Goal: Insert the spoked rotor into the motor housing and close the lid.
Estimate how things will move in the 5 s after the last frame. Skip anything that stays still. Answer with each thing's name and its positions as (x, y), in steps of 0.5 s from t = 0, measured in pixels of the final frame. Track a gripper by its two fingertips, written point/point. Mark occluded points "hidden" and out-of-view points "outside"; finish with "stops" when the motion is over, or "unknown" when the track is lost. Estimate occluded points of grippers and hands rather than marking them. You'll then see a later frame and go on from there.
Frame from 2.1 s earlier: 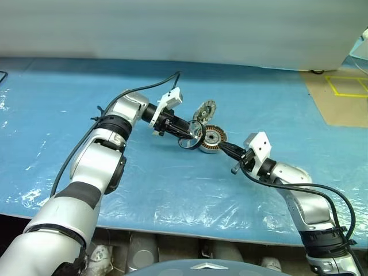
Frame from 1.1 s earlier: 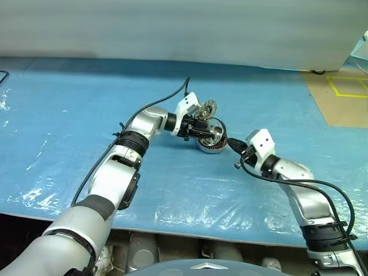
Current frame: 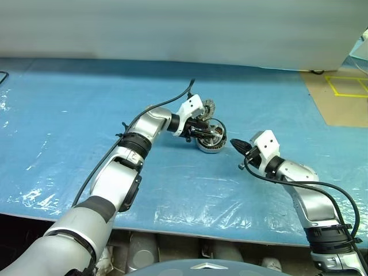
spoked rotor: (212, 133) (209, 137) (207, 139) (211, 140) stops
round silver motor lid: (205, 112) (205, 114) (202, 114) (212, 114) (215, 114) (215, 114) stops
left gripper: (213, 136)/(214, 133) (209, 139)/(210, 136) (206, 141)/(208, 137) (210, 144)/(204, 128) (214, 134)/(211, 125) (214, 136)/(213, 133) (217, 137)/(216, 135) (220, 144)/(219, 142) (203, 110)/(203, 108) (189, 85)/(190, 82) (209, 102)/(208, 100)
right gripper: (230, 141)/(232, 139) (231, 143)/(232, 140) (230, 143)/(232, 140) (229, 142)/(231, 140) (229, 141)/(231, 139) (229, 140)/(231, 138) (225, 148)/(227, 145) stops

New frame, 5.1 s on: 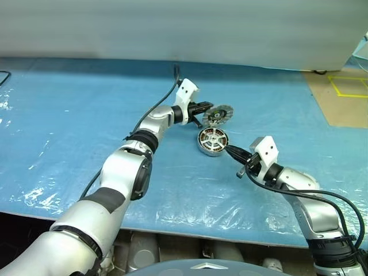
spoked rotor: (213, 140) (213, 140) (213, 139) (212, 139) (212, 139) (211, 139) (208, 140) (206, 140) (203, 144) (197, 151) (197, 151)
motor housing with copper coils: (213, 141) (213, 141) (213, 141) (212, 141) (212, 141) (211, 141) (208, 142) (206, 142) (203, 146) (197, 153) (197, 153)
round silver motor lid: (218, 116) (219, 127) (218, 135) (217, 135) (216, 135) (214, 136) (211, 138) (209, 138) (206, 142) (200, 148) (200, 148)
left gripper: (213, 106)/(212, 103) (221, 128)/(220, 125) (211, 139)/(210, 137) (200, 137)/(199, 135) (186, 137)/(185, 134) (185, 134)/(184, 132) (185, 134)/(184, 131) (185, 136)/(184, 134) (186, 138)/(184, 136) (187, 140)/(186, 137) (182, 137)/(181, 134)
right gripper: (224, 147)/(226, 145) (226, 148)/(227, 146) (226, 143)/(230, 139) (216, 133)/(227, 125) (203, 131)/(220, 121) (202, 134)/(216, 125) (198, 134)/(213, 126) (196, 134)/(211, 127) (193, 139)/(207, 130) (187, 148)/(200, 135) (187, 148)/(198, 135)

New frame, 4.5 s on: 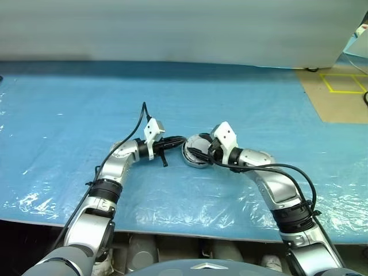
spoked rotor: (197, 151) (197, 151) (195, 152) (195, 153) (197, 148) (195, 147) (194, 140) (190, 145) (186, 152) (185, 155) (186, 157)
motor housing with copper coils: (197, 153) (197, 153) (195, 154) (195, 155) (197, 150) (195, 148) (194, 142) (190, 147) (186, 154) (185, 157) (186, 158)
round silver motor lid: (200, 148) (200, 148) (198, 149) (197, 150) (200, 145) (199, 144) (197, 138) (193, 143) (189, 150) (188, 152) (190, 153)
left gripper: (187, 140)/(186, 137) (182, 137)/(181, 134) (180, 136)/(179, 134) (180, 137)/(179, 135) (180, 138)/(179, 136) (181, 139)/(179, 137) (179, 139)/(178, 136) (179, 136)/(178, 134) (179, 133)/(178, 131) (171, 134)/(170, 132) (167, 144)/(165, 141)
right gripper: (187, 148)/(200, 135) (187, 148)/(198, 135) (185, 149)/(197, 136) (185, 149)/(197, 137) (187, 142)/(200, 132) (185, 139)/(199, 132) (185, 132)/(198, 126) (181, 138)/(194, 130) (176, 147)/(189, 136) (175, 153)/(186, 138) (176, 155)/(186, 139)

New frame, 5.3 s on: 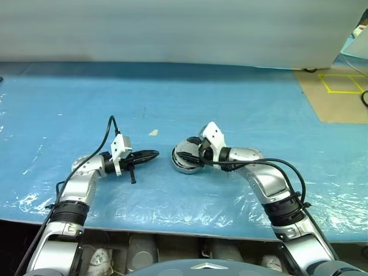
spoked rotor: (187, 156) (186, 155) (186, 154) (187, 150) (188, 147) (187, 148) (187, 148) (187, 146) (187, 146) (190, 146) (196, 141)
motor housing with copper coils: (187, 158) (186, 157) (186, 156) (187, 152) (188, 149) (187, 150) (187, 150) (187, 148) (187, 148) (190, 148) (196, 143)
round silver motor lid: (191, 152) (192, 152) (192, 151) (194, 147) (195, 145) (193, 146) (193, 145) (193, 144) (193, 144) (198, 144) (205, 138)
left gripper: (159, 154)/(158, 152) (162, 155)/(161, 152) (164, 155)/(163, 153) (167, 155)/(166, 153) (169, 155)/(168, 152) stops
right gripper: (177, 153)/(187, 139) (178, 152)/(188, 138) (179, 151)/(190, 137) (181, 147)/(193, 135) (184, 145)/(197, 133) (184, 147)/(197, 134) (184, 148)/(196, 134) (185, 146)/(197, 133) (184, 145)/(197, 133) (189, 147)/(200, 132) (196, 141)/(206, 127)

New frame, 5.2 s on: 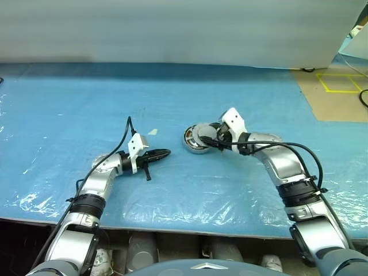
spoked rotor: (198, 138) (199, 132) (201, 128) (202, 129) (202, 130) (200, 138) (207, 157) (208, 163) (205, 167) hidden hidden
motor housing with copper coils: (198, 140) (199, 134) (201, 130) (202, 131) (202, 132) (200, 140) (207, 159) (208, 165) (205, 169) stops
round silver motor lid: (208, 135) (205, 130) (207, 127) (207, 128) (207, 128) (207, 136) (211, 154) (211, 159) (206, 167) stops
right gripper: (199, 137)/(209, 124) (195, 129)/(206, 120) (196, 125)/(208, 116) (197, 126)/(209, 116) (197, 127)/(209, 117) (198, 137)/(210, 125) (205, 159)/(213, 142) (205, 165)/(211, 146) (199, 174)/(204, 154) stops

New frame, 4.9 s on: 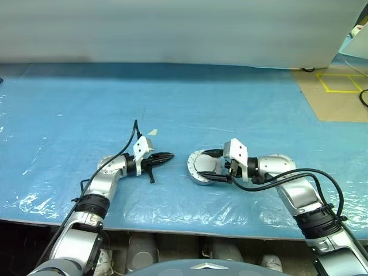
left gripper: (174, 156)/(173, 154) (179, 151)/(178, 148) (181, 163)/(179, 160) (183, 168)/(182, 165) (184, 165)/(183, 162) (190, 163)/(189, 160) (195, 164)/(194, 161) (198, 161)/(197, 159) (198, 161)/(197, 159) (193, 168)/(192, 165) (193, 166)/(192, 164)
right gripper: (197, 173)/(202, 152) (201, 174)/(204, 154) (200, 173)/(204, 153) (199, 174)/(203, 154) (201, 176)/(204, 155) (201, 176)/(204, 155) (201, 175)/(205, 154) (204, 176)/(210, 153) (204, 181)/(209, 157) (205, 176)/(213, 154) (208, 173)/(219, 160)

